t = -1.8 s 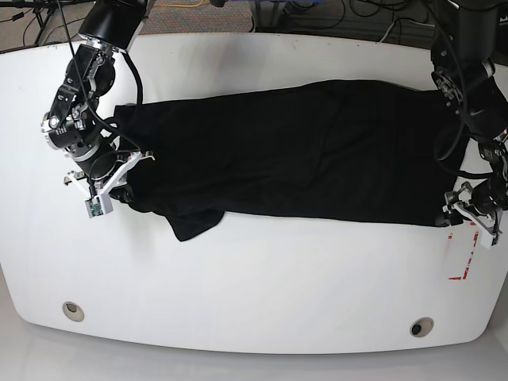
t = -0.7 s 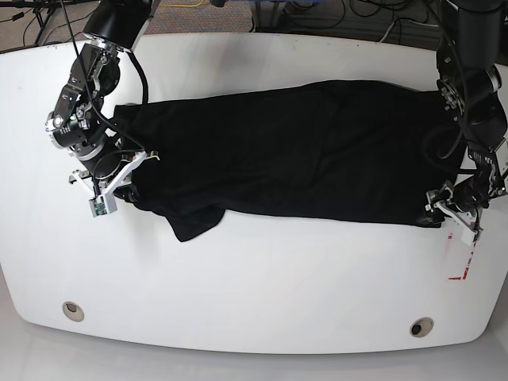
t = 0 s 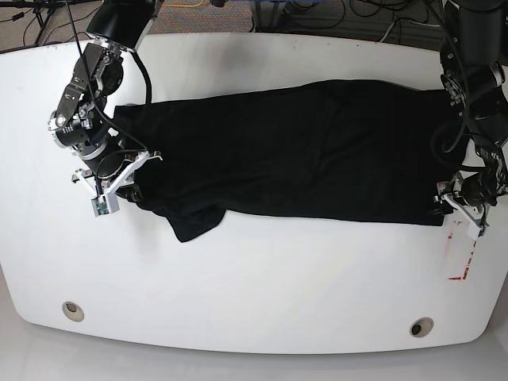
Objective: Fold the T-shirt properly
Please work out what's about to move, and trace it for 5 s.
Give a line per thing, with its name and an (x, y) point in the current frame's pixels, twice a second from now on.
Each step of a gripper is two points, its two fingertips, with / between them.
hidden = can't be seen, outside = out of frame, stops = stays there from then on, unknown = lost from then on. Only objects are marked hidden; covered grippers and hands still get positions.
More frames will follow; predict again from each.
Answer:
black T-shirt: (295, 157) (295, 157) (295, 157) (295, 157) (296, 157) (297, 163) (300, 214) (296, 289) (295, 331) (292, 292) (279, 218)
robot's left gripper: (450, 209)/(431, 212) (461, 207)/(440, 209) (448, 206)/(427, 208) (430, 215)/(411, 216) (422, 218)/(421, 218) (439, 222)/(439, 222) (457, 268)/(456, 268) outside outside outside (477, 203)/(476, 203)
robot's right gripper: (141, 200)/(139, 201) (143, 198)/(140, 199) (143, 199)/(141, 199) (143, 199)/(140, 199) (142, 199)/(140, 199) (137, 211)/(134, 212) (102, 265)/(100, 265) (60, 355)/(57, 355) outside (60, 331)/(57, 332) (89, 204)/(86, 204)

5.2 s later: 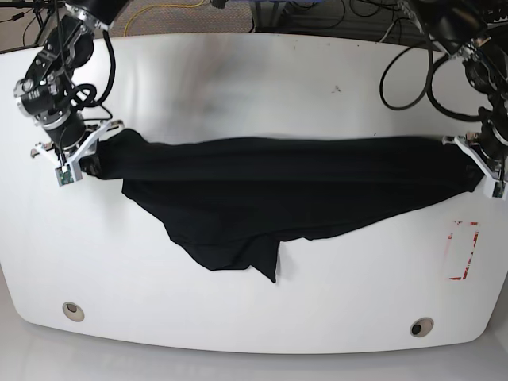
black T-shirt: (274, 189) (289, 164) (296, 151) (295, 146) (295, 143) stops
robot's left gripper: (467, 170)/(466, 170) (461, 127)/(460, 127) (464, 111)/(463, 111) (476, 112)/(455, 108) (484, 133)/(461, 126) (496, 142)/(473, 138) outside/(489, 162) (506, 161)/(485, 160) (506, 164)/(485, 164) (491, 171)/(470, 171) (483, 176)/(464, 178)
robot's right gripper: (97, 168)/(94, 168) (110, 122)/(108, 123) (121, 105)/(119, 105) (138, 95)/(110, 101) (149, 99)/(112, 107) (148, 133)/(110, 140) (140, 181)/(104, 184) (166, 197)/(134, 198) (189, 192)/(158, 195) (192, 187)/(181, 189) (188, 187)/(186, 187)

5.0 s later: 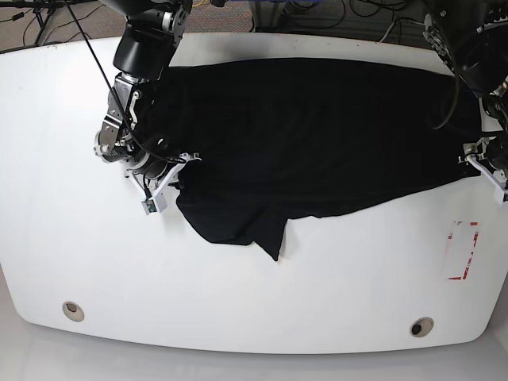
black T-shirt: (297, 141) (297, 141) (297, 141) (297, 143) (292, 172) (292, 276) (307, 314) (299, 300) (274, 250) (274, 198) (272, 182)
robot's left gripper: (483, 176)/(464, 178) (488, 168)/(465, 172) (475, 174)/(463, 176) (462, 188)/(461, 188) (475, 237)/(474, 237) (504, 320)/(503, 320) outside outside (498, 248)/(497, 248) (479, 163)/(478, 163) (473, 143)/(473, 143)
robot's right gripper: (188, 187)/(186, 187) (188, 187)/(186, 187) (188, 187)/(186, 187) (175, 195)/(173, 196) (148, 236)/(145, 236) (119, 323)/(117, 324) outside (71, 362)/(68, 364) (97, 233)/(95, 234) (111, 154)/(109, 155) (118, 124)/(116, 125)

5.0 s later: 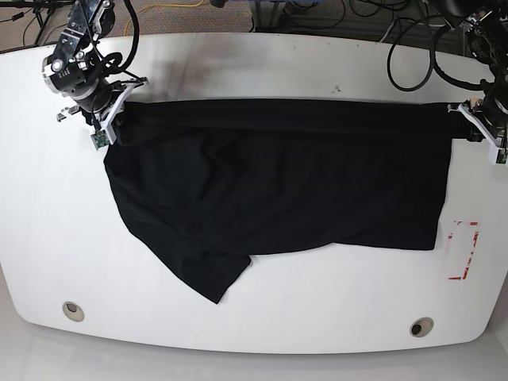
robot's left gripper: (473, 143)/(473, 143) (448, 147)/(447, 147) (441, 159)/(438, 159) (450, 179)/(430, 173) (461, 205)/(438, 197) (443, 175)/(421, 165) (447, 169)/(426, 160) stops
robot's right gripper: (118, 124)/(116, 125) (119, 114)/(117, 114) (119, 110)/(117, 111) (132, 115)/(94, 124) (130, 141)/(91, 151) (139, 167)/(99, 174) (190, 169)/(153, 180) (204, 171)/(169, 181) (190, 178)/(188, 178) (179, 196)/(178, 196) (177, 217)/(175, 218)

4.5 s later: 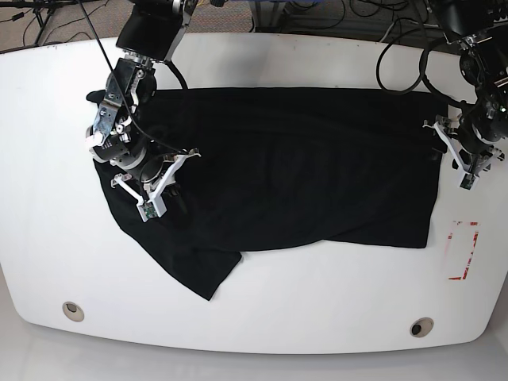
black T-shirt: (265, 175) (265, 176) (266, 177) (266, 177) (266, 177) (266, 177) (265, 178) (264, 179) (266, 154) (268, 133) (268, 132)
robot's left gripper: (451, 169)/(429, 160) (451, 169)/(429, 160) (451, 168)/(429, 160) (442, 167)/(421, 159) (425, 139)/(404, 131) (424, 130)/(403, 122) (426, 130)/(404, 123) (425, 125)/(420, 123) (432, 99)/(428, 97) (438, 82)/(434, 80) (454, 94)/(434, 86)
robot's right gripper: (179, 196)/(178, 196) (177, 217)/(175, 218) (186, 226)/(175, 229) (170, 194)/(130, 207) (125, 140)/(89, 144) (114, 118)/(82, 118) (108, 123)/(91, 121) (103, 115)/(100, 115) (103, 90)/(100, 90) (106, 69)/(102, 69) (116, 84)/(74, 88)

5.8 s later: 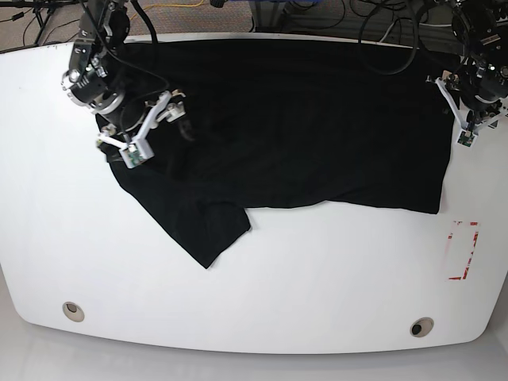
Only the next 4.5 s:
robot's left gripper: (465, 122)/(444, 113) (466, 125)/(444, 116) (465, 126)/(444, 117) (464, 131)/(443, 122) (464, 131)/(443, 122) (464, 131)/(443, 122) (464, 131)/(443, 122) (464, 131)/(443, 122) (462, 127)/(441, 118) (454, 110)/(434, 102)
robot's right gripper: (199, 141)/(158, 164) (237, 131)/(206, 162) (223, 144)/(214, 153) (227, 131)/(211, 146) (223, 131)/(215, 139) (220, 147)/(219, 148) (239, 170)/(237, 171) (249, 159)/(219, 185) (167, 141)/(150, 149) (140, 102)/(133, 104)

